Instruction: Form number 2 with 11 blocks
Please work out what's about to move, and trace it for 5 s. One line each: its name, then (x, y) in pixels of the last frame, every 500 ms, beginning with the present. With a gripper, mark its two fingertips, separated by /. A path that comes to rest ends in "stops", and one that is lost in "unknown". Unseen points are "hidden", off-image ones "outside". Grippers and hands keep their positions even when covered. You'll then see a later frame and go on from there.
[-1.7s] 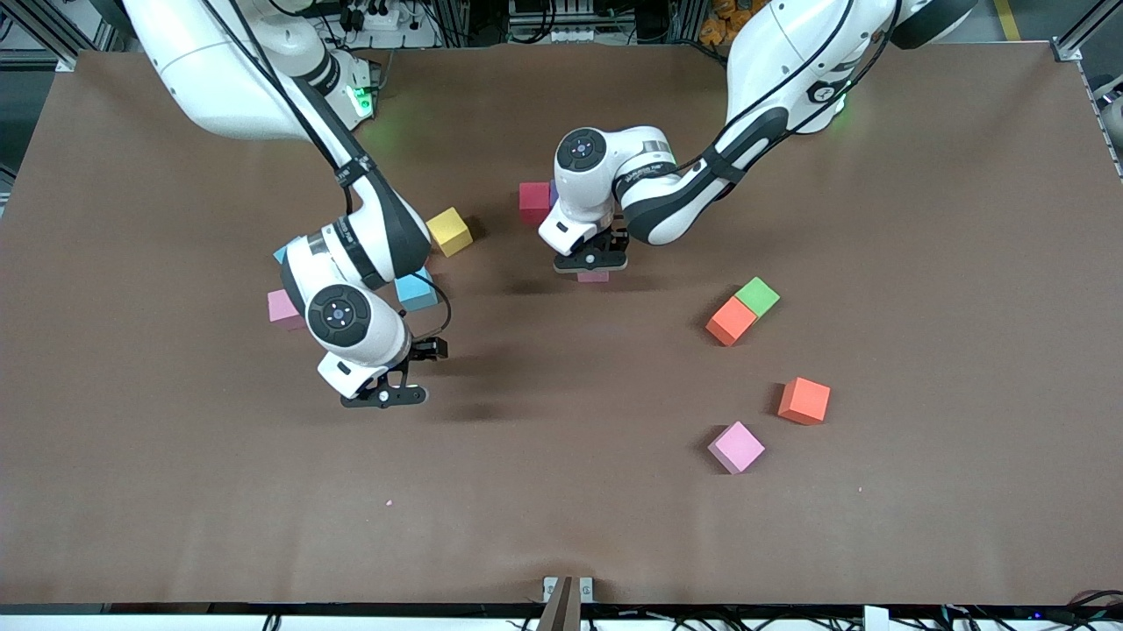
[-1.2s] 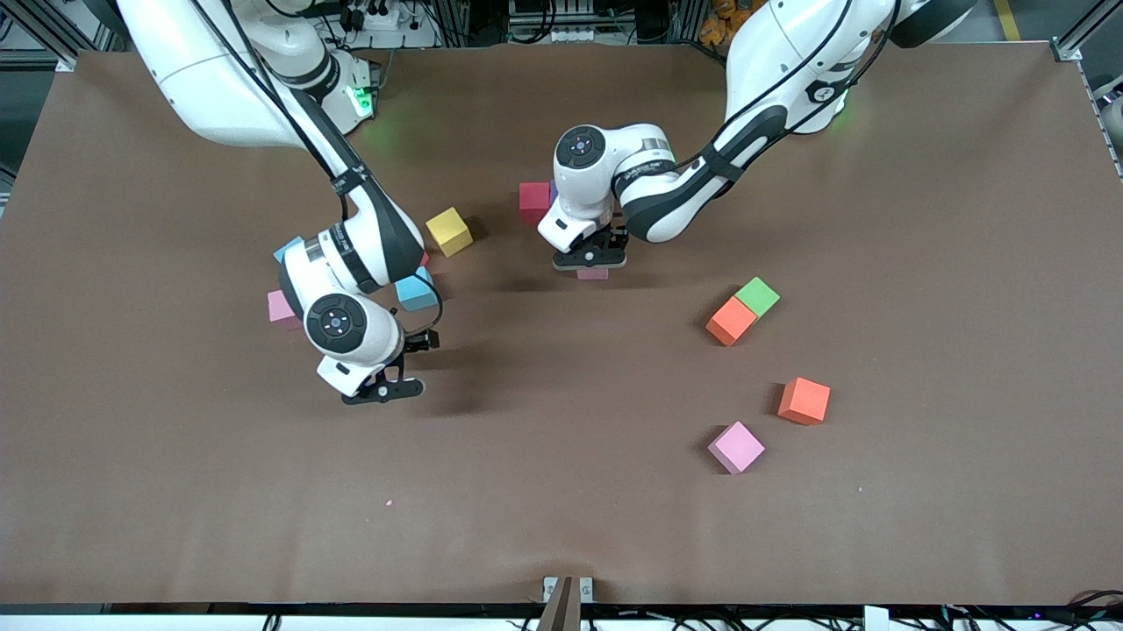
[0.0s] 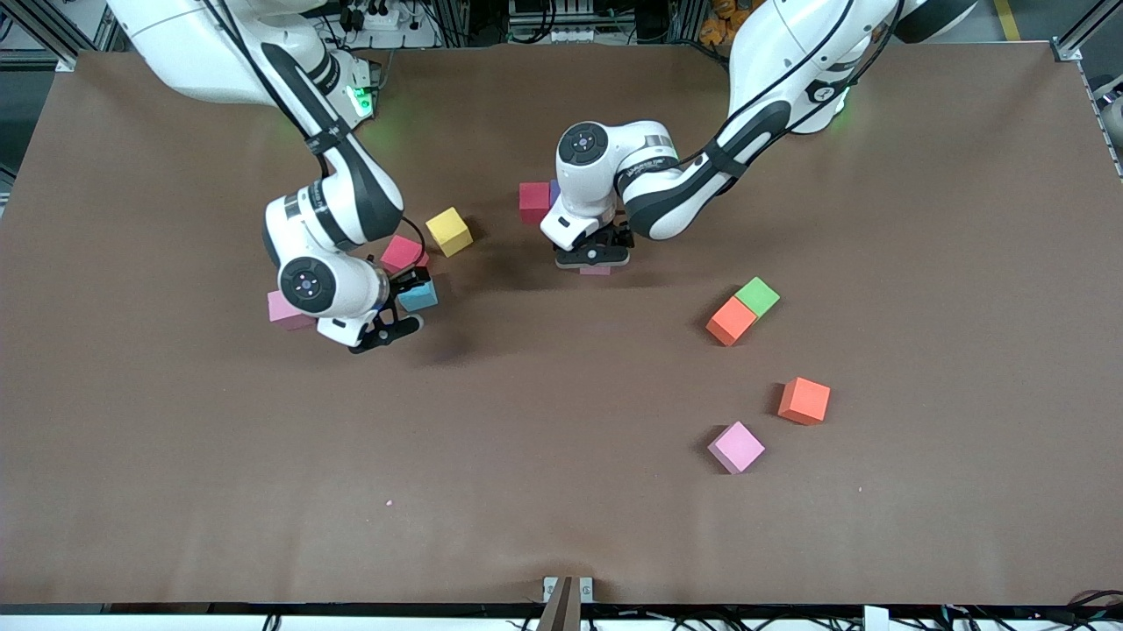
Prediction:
blue block: (416, 289) (416, 289) (417, 290) (420, 293) (454, 289) (512, 280) (542, 276) (553, 264) (557, 258) (561, 253) (563, 249)
robot's left gripper: (572, 255)/(615, 253) (574, 281)/(619, 272) (644, 358)/(688, 337) (706, 414)/(747, 386) (735, 442)/(779, 419) (726, 456)/(769, 434) (729, 463)/(771, 440) (732, 465)/(773, 439) (720, 467)/(759, 440) (723, 467)/(762, 440) (734, 465)/(758, 445)
robot's right gripper: (376, 298)/(419, 281) (390, 297)/(430, 280) (393, 295)/(433, 278) (409, 295)/(433, 281) (436, 315)/(452, 292) (511, 287)/(518, 262) (538, 286)/(541, 261) (549, 275)/(550, 250) (553, 266)/(554, 241) (560, 259)/(561, 234) (561, 266)/(562, 230)

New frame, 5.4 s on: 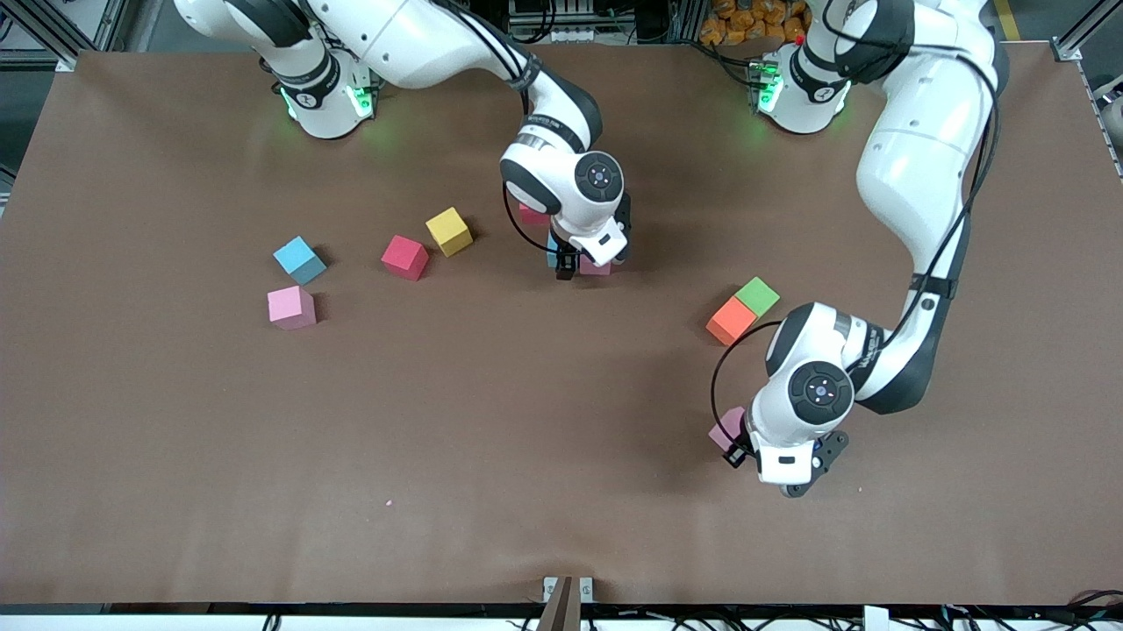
pink block: (733, 433) (702, 389) (628, 347) (546, 294) (509, 254) (510, 247) (517, 251) (524, 255) stops
robot's left gripper: (735, 452)/(754, 430) (711, 413)/(725, 384) (644, 369)/(648, 338) (548, 303)/(550, 274) (513, 264)/(516, 237) (514, 257)/(516, 231) (528, 265)/(527, 240) (531, 268)/(530, 243) (537, 262)/(537, 237) (539, 267)/(540, 242) (535, 273)/(537, 236)
robot's right gripper: (560, 268)/(562, 226) (530, 289)/(539, 244) (434, 356)/(458, 312) (340, 379)/(376, 338) (269, 385)/(310, 352) (271, 374)/(313, 342) (277, 356)/(319, 330) (271, 342)/(313, 320) (270, 327)/(312, 306) (255, 319)/(297, 302) (255, 318)/(297, 302)

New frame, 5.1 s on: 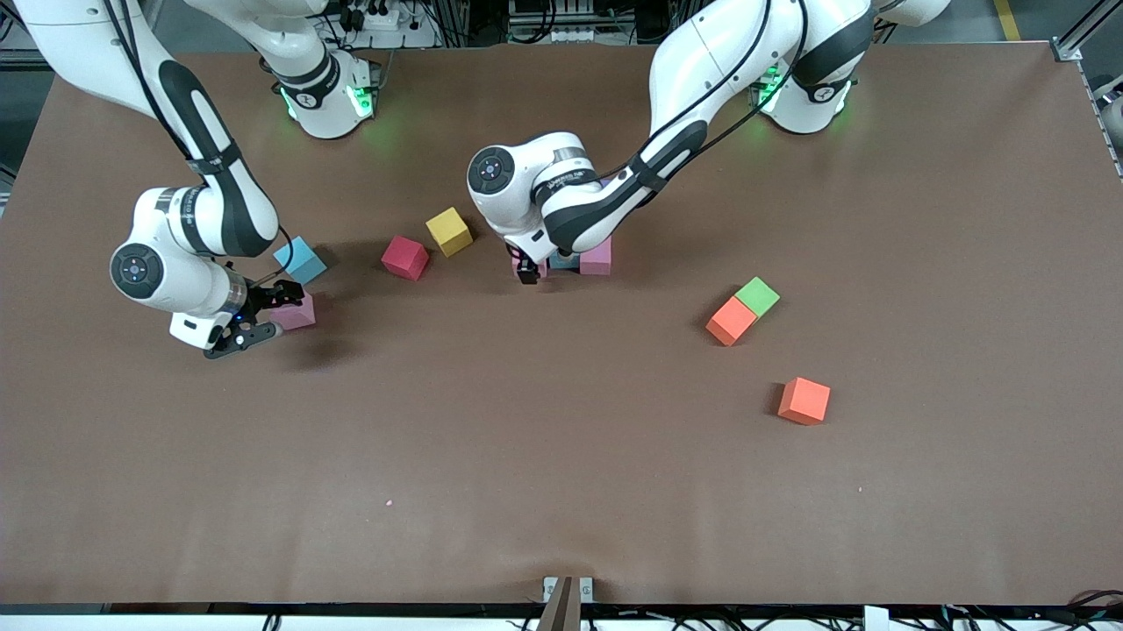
pink block: (291, 308) (291, 308) (291, 309) (291, 310) (295, 316) (322, 328) (388, 332) (465, 327) (514, 309) (525, 295) (529, 286)
robot's left gripper: (535, 274)/(537, 234) (535, 274)/(537, 233) (535, 284)/(535, 241) (567, 310)/(571, 264) (659, 364)/(677, 318) (758, 403)/(792, 366) (767, 392)/(818, 382) (771, 385)/(821, 387) (786, 394)/(836, 401) stops
robot's right gripper: (254, 318)/(297, 302) (255, 317)/(298, 301) (264, 315)/(305, 300) (275, 316)/(307, 304) (278, 322)/(303, 312) (303, 334)/(329, 324) (380, 340)/(406, 334) (453, 331)/(480, 330) (503, 310)/(530, 309) (514, 295)/(540, 294) (519, 285)/(545, 284)

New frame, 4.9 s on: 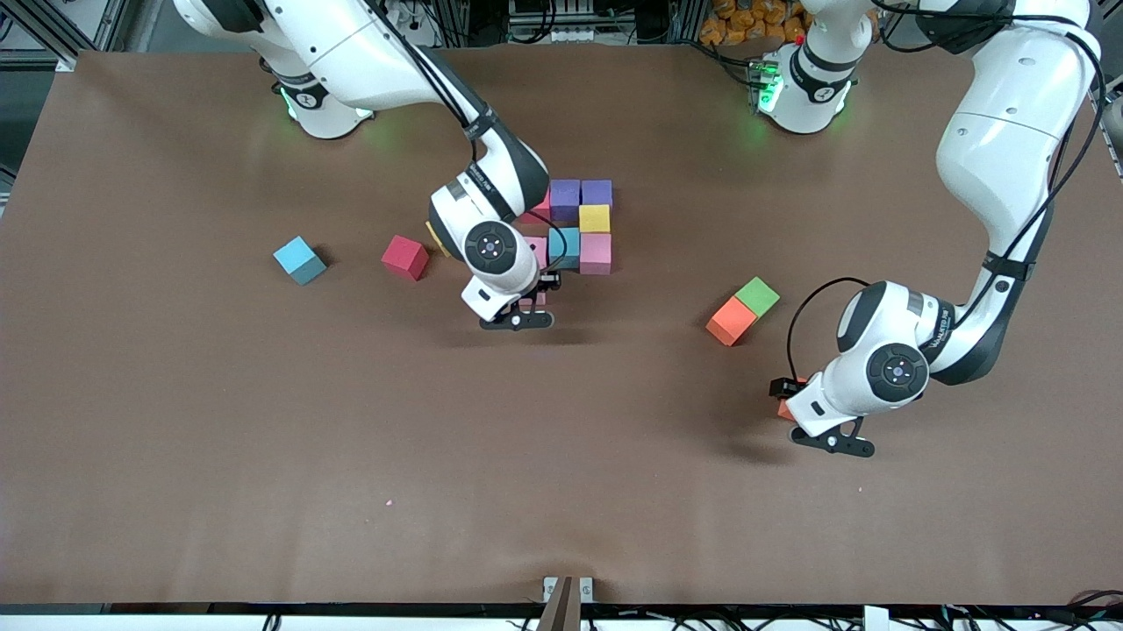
orange block: (804, 401) (804, 403) (803, 409) (780, 407) (728, 393) (676, 379) (623, 361) (583, 342) (550, 328) (537, 322) (537, 320)
robot's left gripper: (782, 397)/(830, 406) (789, 401)/(819, 407) (792, 410)/(823, 416) (764, 411)/(796, 416) (698, 398)/(730, 400) (643, 385)/(674, 386) (597, 371)/(627, 370) (558, 351)/(587, 348) (526, 335)/(555, 333) (514, 326)/(542, 324) (518, 321)/(547, 319)
robot's right gripper: (516, 288)/(542, 287) (518, 283)/(544, 282) (514, 283)/(547, 281) (500, 277)/(546, 276) (445, 274)/(492, 274) (382, 268)/(426, 275) (360, 254)/(403, 265) (370, 252)/(410, 266) (382, 247)/(420, 262) (388, 245)/(423, 259) (395, 252)/(419, 261)

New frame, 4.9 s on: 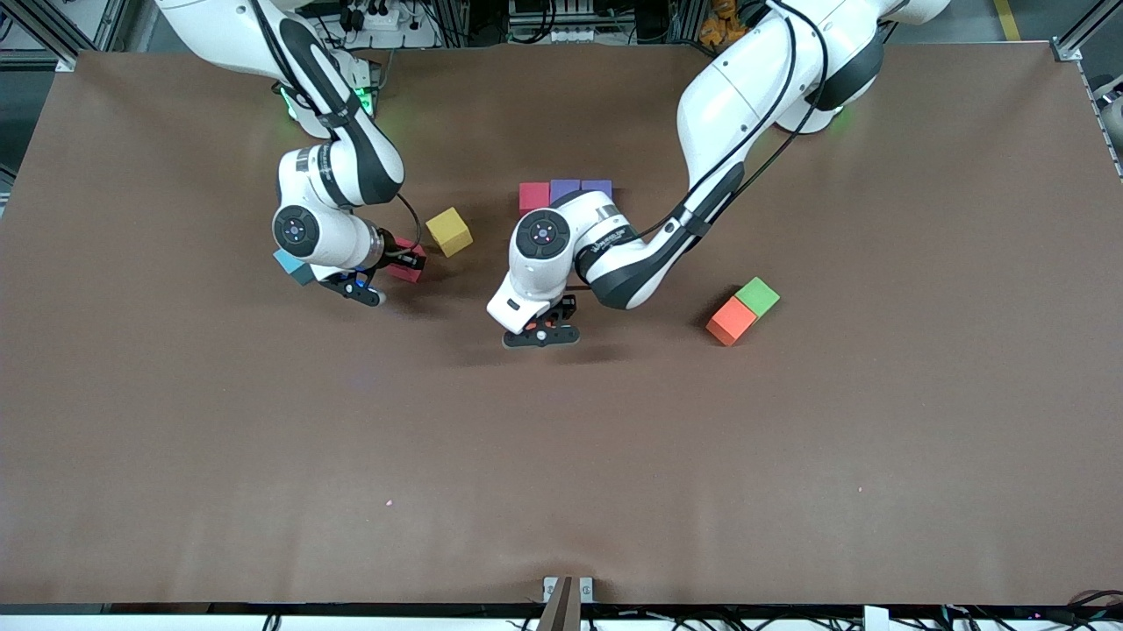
red block: (404, 261) (400, 269) (390, 276) (392, 279) (393, 282) (395, 282) (418, 287) (473, 307) (516, 312) (550, 315) (568, 317)
robot's left gripper: (518, 324)/(546, 321) (520, 315)/(548, 313) (519, 315)/(547, 313) (512, 318)/(541, 318) (509, 319)/(544, 318) (500, 317)/(546, 315) (580, 347)/(630, 334) (673, 384)/(725, 366) (744, 405)/(802, 389) (771, 398)/(830, 381) (801, 394)/(860, 377)
robot's right gripper: (395, 250)/(418, 259) (390, 257)/(413, 267) (382, 264)/(404, 274) (382, 267)/(405, 277) (383, 269)/(405, 279) (384, 268)/(407, 279) (409, 273)/(431, 286) (467, 293)/(488, 311) (519, 305)/(536, 327) (551, 294)/(565, 318) (574, 302)/(584, 327)

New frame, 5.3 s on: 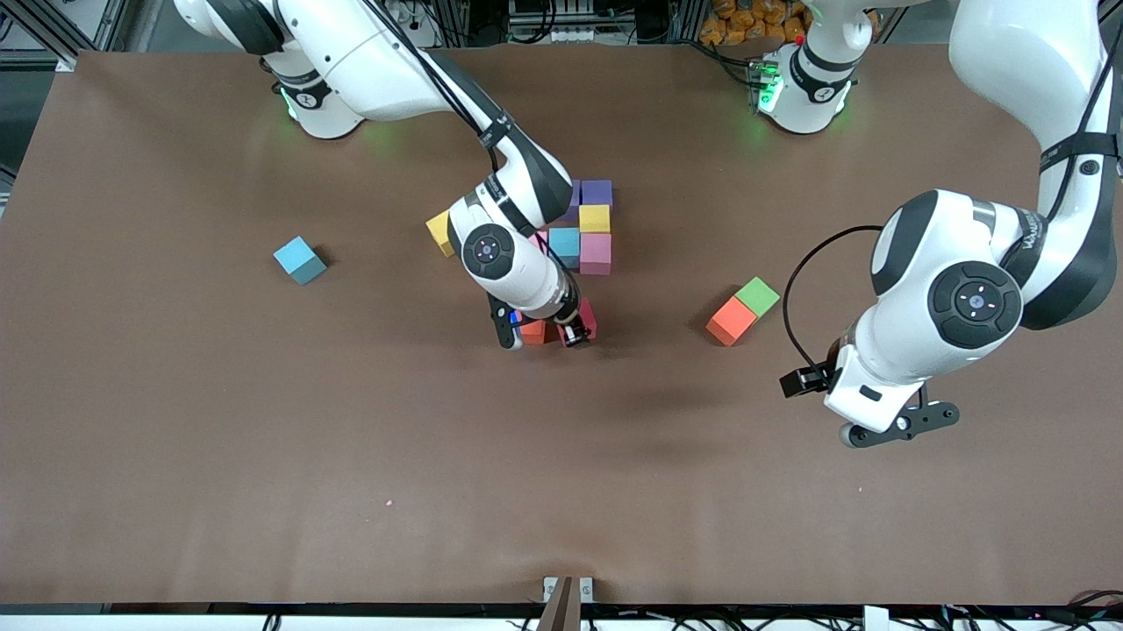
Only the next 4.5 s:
robot's left gripper: (796, 391)/(854, 374) (794, 389)/(853, 373) (787, 383)/(847, 370) (775, 370)/(835, 366) (773, 365)/(833, 366) (762, 361)/(821, 363) (729, 346)/(786, 350) (697, 325)/(749, 339) (700, 314)/(747, 335) (713, 313)/(757, 339)
robot's right gripper: (577, 308)/(586, 333) (573, 308)/(580, 333) (565, 313)/(572, 338) (573, 313)/(576, 339) (572, 309)/(574, 334) (570, 310)/(573, 336) (568, 297)/(572, 341) (545, 300)/(552, 347) (478, 337)/(496, 383) (396, 349)/(425, 389)

